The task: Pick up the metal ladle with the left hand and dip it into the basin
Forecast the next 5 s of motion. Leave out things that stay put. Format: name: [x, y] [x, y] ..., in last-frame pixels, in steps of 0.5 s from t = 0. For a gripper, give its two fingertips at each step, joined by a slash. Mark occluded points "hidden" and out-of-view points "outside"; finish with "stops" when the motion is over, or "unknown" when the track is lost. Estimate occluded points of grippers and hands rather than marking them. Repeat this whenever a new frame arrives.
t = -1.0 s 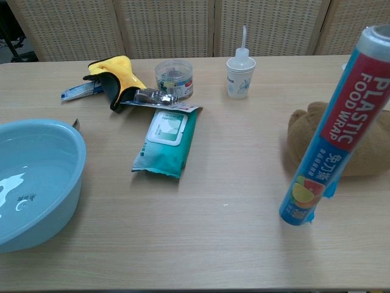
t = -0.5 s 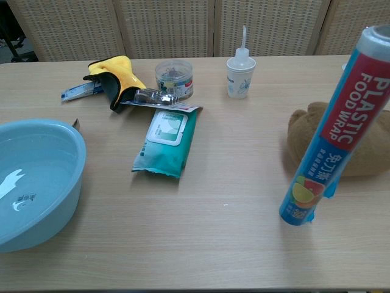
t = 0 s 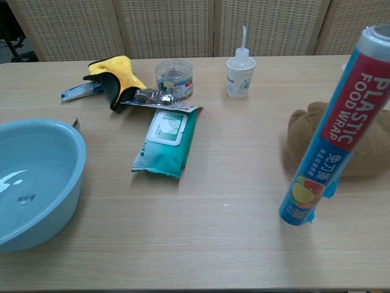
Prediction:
metal ladle: [50, 134] [50, 134] [50, 134] [50, 134] [50, 134] [50, 134] [50, 135] [46, 130] [31, 109] [9, 81] [12, 151]

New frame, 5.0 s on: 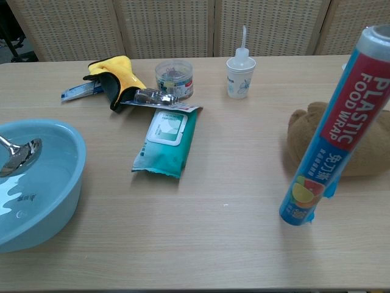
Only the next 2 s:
metal ladle: [12, 151] [26, 185] [23, 197] [32, 184] [33, 167]
left gripper: outside outside [0, 140]/[0, 143] [5, 128]/[0, 132] outside

